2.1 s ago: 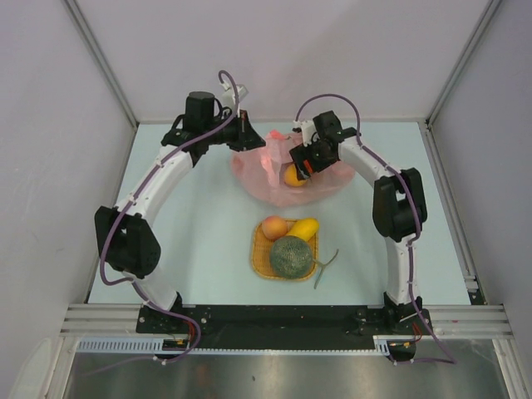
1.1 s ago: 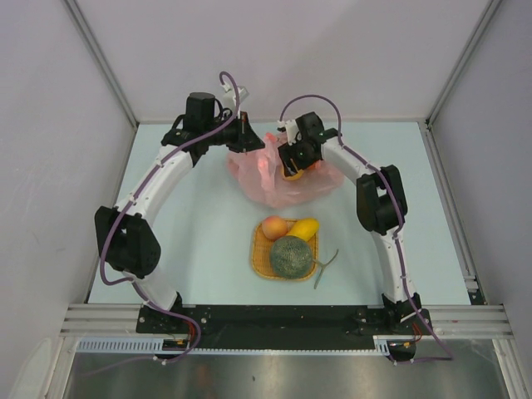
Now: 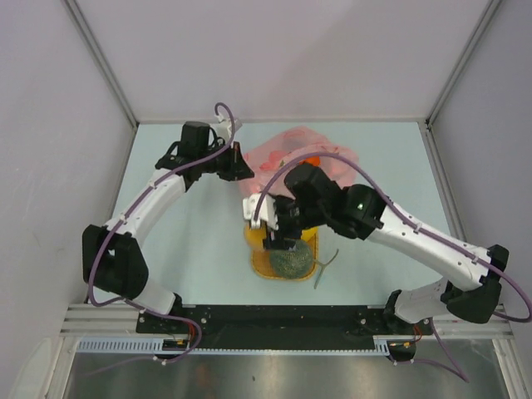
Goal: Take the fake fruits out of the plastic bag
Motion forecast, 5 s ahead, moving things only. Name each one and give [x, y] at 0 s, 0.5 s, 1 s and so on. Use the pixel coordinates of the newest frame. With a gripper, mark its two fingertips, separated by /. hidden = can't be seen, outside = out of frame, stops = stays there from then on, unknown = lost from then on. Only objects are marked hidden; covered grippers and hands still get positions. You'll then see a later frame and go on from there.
pink plastic bag: [298, 165] [295, 168] [290, 172] [290, 174] [290, 174] [291, 173] [294, 168] [291, 166] [289, 167] stops
round yellow-orange fruit: [258, 236] [258, 260] [258, 263] [265, 263] [267, 260] [265, 257] [266, 252] stops
bright orange tangerine: [310, 160] [309, 164] [310, 171] [317, 176] stops
robot's left gripper: [254, 174]/[254, 174] [241, 199]/[241, 199] [238, 200]/[238, 200] [241, 191]/[241, 191] [242, 189]/[242, 189] [242, 188]/[242, 188] [245, 173]/[245, 173] [258, 150]/[258, 150] [255, 149]/[255, 149] [249, 157]/[249, 157] [249, 164]/[249, 164]
robot's right gripper: [266, 244]/[263, 217] [253, 280]/[245, 258] [260, 270]/[250, 250] [263, 266]/[252, 247] [273, 267]/[263, 248] [262, 266]/[249, 239] [246, 233]/[246, 201] [298, 163]/[317, 144] [300, 181]/[317, 169] [317, 165]/[337, 156] [304, 177]/[324, 165]

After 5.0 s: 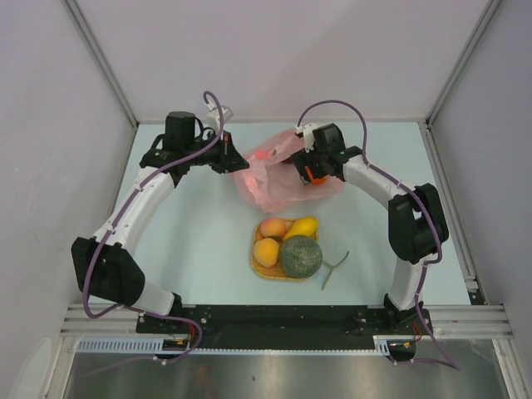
bright orange tangerine: [315, 174] [315, 174] [317, 172] [317, 173] [316, 172] [313, 172] [307, 175] [299, 214] [291, 214] stops
robot's right gripper: [303, 177]/[323, 166] [314, 169]/[335, 159] [304, 162]/[321, 149] [301, 174]/[316, 165] [307, 171]/[326, 161] [307, 171]/[320, 163] [301, 172]/[313, 158] [294, 220]/[301, 204] [286, 212]/[294, 199] [283, 213]/[292, 200] [283, 216]/[291, 204]

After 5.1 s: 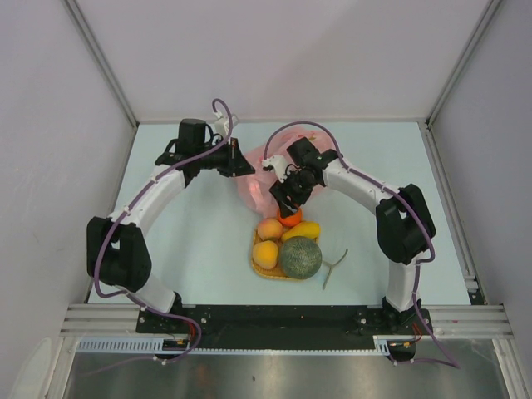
pink plastic bag: [287, 169] [287, 169] [286, 169] [286, 170] [286, 170] [285, 169] [279, 162] [276, 159] [267, 159] [261, 161] [255, 154]
dark red apple: hidden hidden hidden hidden hidden hidden [288, 156] [288, 152] [275, 150] [269, 148] [267, 146]
robot's left gripper: [255, 170]/[255, 170] [255, 170]/[255, 170] [255, 170]/[255, 170] [255, 170]/[255, 170] [255, 169]/[255, 169] [254, 167]/[254, 167] [247, 136]/[247, 136] [241, 146]/[241, 146] [238, 147]/[238, 147] [237, 154]/[237, 154] [246, 137]/[246, 137]
robot's right gripper: [283, 216]/[291, 204] [284, 217]/[293, 205] [284, 218]/[293, 206] [285, 221]/[293, 208] [285, 222]/[299, 205] [288, 200]/[301, 188] [286, 164]/[300, 155] [281, 153]/[303, 141] [278, 154]/[300, 143] [266, 152]/[286, 145] [254, 150]/[274, 146]

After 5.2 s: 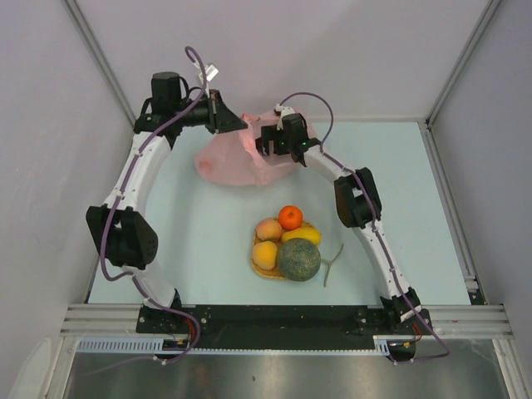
pink plastic bag: [254, 151] [272, 159] [291, 166] [285, 159] [280, 158] [279, 156] [275, 154] [274, 156] [272, 147] [280, 149] [278, 154]
dark red apple: [266, 145] hidden hidden [303, 153] [298, 148] [294, 143] [290, 141] [288, 143] [297, 155] [280, 208] [280, 224]
robot's left gripper: [248, 125]/[248, 125] [254, 146]/[254, 146] [254, 148]/[254, 148] [257, 147]/[257, 147] [257, 147]/[257, 147] [258, 147]/[258, 147] [266, 157]/[266, 157] [264, 157]/[264, 157] [262, 142]/[262, 142] [256, 148]/[256, 148] [250, 151]/[250, 151]
robot's right gripper: [263, 148]/[283, 145] [297, 151]/[321, 147] [293, 167]/[317, 162] [290, 152]/[313, 148] [300, 152]/[302, 152] [289, 148]/[311, 143] [278, 137]/[294, 134] [285, 143]/[300, 139] [292, 158]/[307, 150] [275, 227]/[281, 206] [279, 221]/[293, 205]

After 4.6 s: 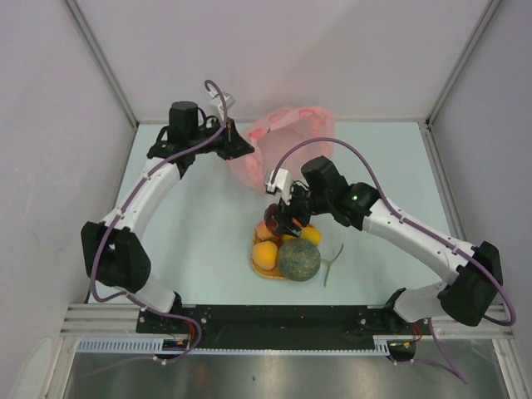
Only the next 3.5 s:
robot's left gripper: [254, 149]/[254, 149] [250, 151]/[250, 151] [250, 155]/[250, 155] [250, 155]/[250, 155] [250, 156]/[250, 156] [250, 156]/[250, 156] [250, 156]/[250, 156] [237, 117]/[237, 117]
robot's right gripper: [275, 229]/[281, 208] [277, 223]/[292, 208] [274, 218]/[294, 210] [274, 222]/[295, 215] [274, 225]/[294, 217] [273, 226]/[294, 218] [266, 228]/[293, 216] [299, 185]/[326, 180]

